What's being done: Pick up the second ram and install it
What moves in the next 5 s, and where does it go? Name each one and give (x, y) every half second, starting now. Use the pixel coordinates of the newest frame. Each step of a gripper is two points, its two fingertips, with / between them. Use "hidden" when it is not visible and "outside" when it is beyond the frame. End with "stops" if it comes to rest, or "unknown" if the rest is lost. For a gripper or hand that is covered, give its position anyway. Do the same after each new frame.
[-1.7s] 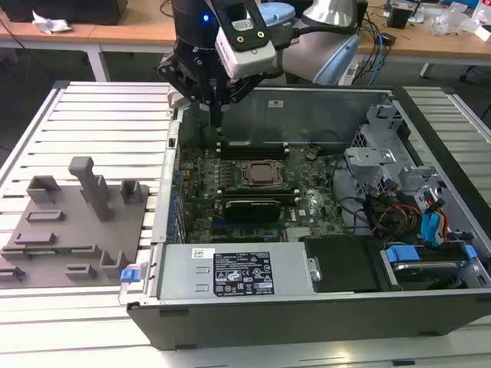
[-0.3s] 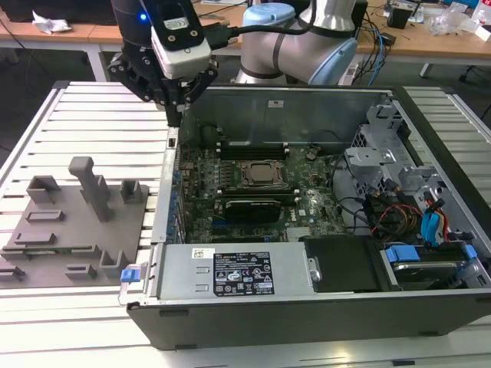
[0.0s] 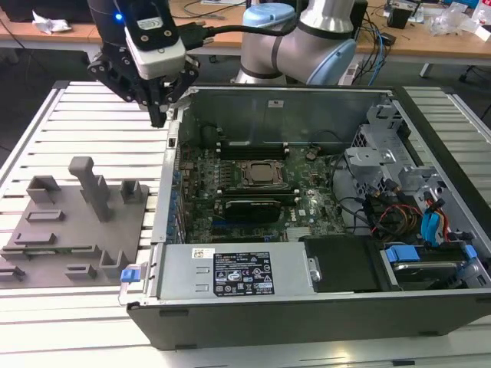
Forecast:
gripper: (151, 144)/(150, 144) (128, 146)/(128, 146) (110, 148)/(110, 148) (94, 149)/(94, 149) (80, 150)/(80, 150) (64, 152)/(64, 152) (50, 153)/(49, 153) (40, 154)/(40, 154) (31, 155)/(30, 155) (20, 156)/(20, 156) (13, 157)/(13, 157)

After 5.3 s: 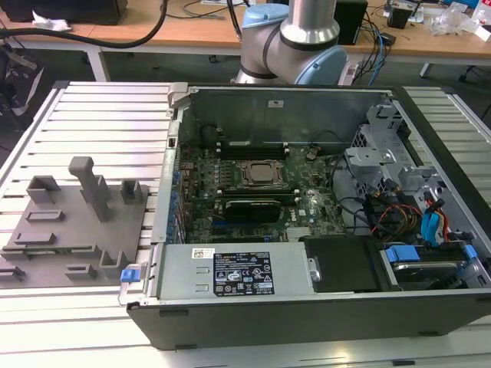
gripper: (10, 157)/(9, 157) (7, 162)/(6, 162) (3, 169)/(2, 169) (1, 173)/(0, 173) outside outside outside outside stops

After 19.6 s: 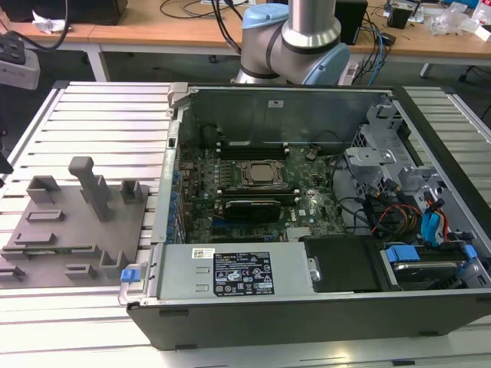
gripper: outside outside outside outside (1, 214)/outside (3, 215)/outside (5, 217)/outside (11, 223)/(5, 237) (13, 225)/(7, 239) stops

